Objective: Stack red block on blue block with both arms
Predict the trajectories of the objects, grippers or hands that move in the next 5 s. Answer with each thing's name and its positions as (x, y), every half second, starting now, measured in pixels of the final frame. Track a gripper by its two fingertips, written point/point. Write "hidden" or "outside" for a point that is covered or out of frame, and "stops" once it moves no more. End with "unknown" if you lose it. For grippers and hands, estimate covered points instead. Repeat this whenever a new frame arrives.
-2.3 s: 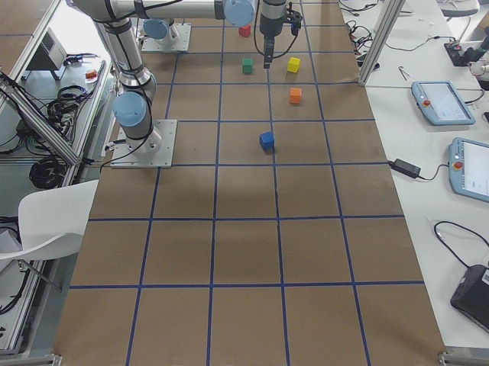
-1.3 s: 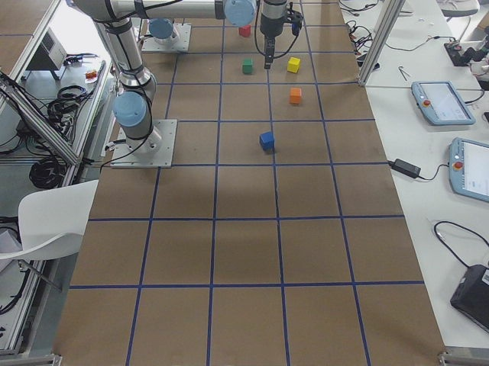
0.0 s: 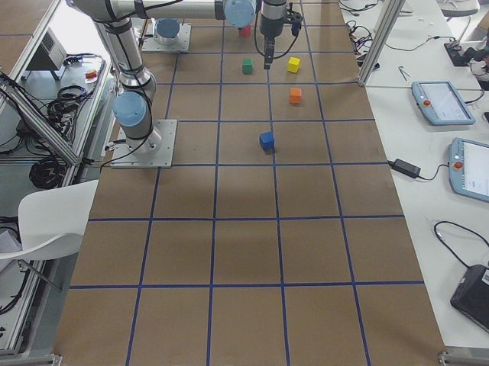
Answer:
red block: (244, 30) (245, 30) (251, 35) (258, 40) (265, 46) (262, 68) (261, 83) (261, 85) (261, 88) (261, 88) hidden
robot's left gripper: (246, 23)/(239, 31) (247, 27)/(241, 33) (253, 21)/(249, 27) (264, 20)/(263, 26) (265, 44)/(265, 50) (261, 71)/(261, 78) (259, 82)/(260, 89) (262, 72)/(263, 83) (275, 35)/(277, 46) (275, 2)/(277, 11) outside
robot's right gripper: (267, 53)/(267, 69) (267, 53)/(267, 69) (267, 53)/(267, 69) (267, 54)/(266, 69) (267, 53)/(267, 68) (267, 53)/(267, 68) (267, 53)/(267, 68) (267, 53)/(267, 69) (264, 58)/(265, 74) (264, 83)/(266, 98) (256, 115)/(259, 130)

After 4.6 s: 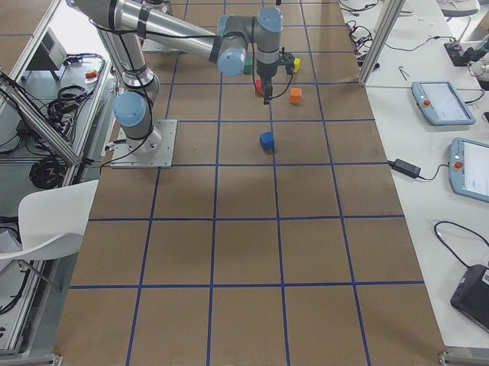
blue block: (267, 140) (267, 140) (267, 140) (267, 140) (268, 137) (275, 121) (273, 94) (269, 79) (264, 76) stops
robot's left gripper: outside/(277, 7) outside outside outside stops
robot's right gripper: (264, 89)/(266, 104) (255, 117)/(259, 132) (257, 128)/(265, 143) (260, 134)/(268, 148) (265, 134)/(270, 143) (273, 120)/(276, 129) (273, 87)/(274, 96) (267, 69)/(267, 77) (263, 68)/(262, 76) (261, 72)/(261, 79) (261, 73)/(260, 80)

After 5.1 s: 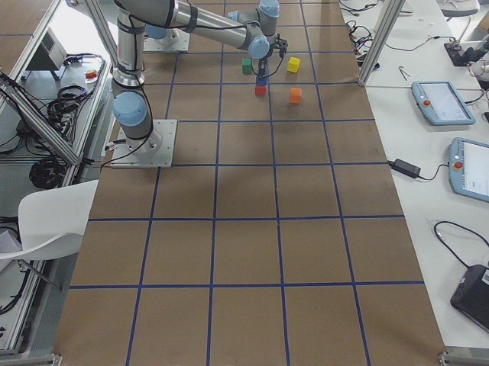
robot's right gripper: (261, 73)/(260, 80) (260, 73)/(259, 80) (260, 73)/(260, 80) (260, 73)/(260, 81) (261, 71)/(260, 81) (265, 60)/(265, 73) (263, 56)/(262, 70) (264, 49)/(263, 64) (260, 46)/(259, 60) (268, 44)/(267, 58) (268, 43)/(267, 57)

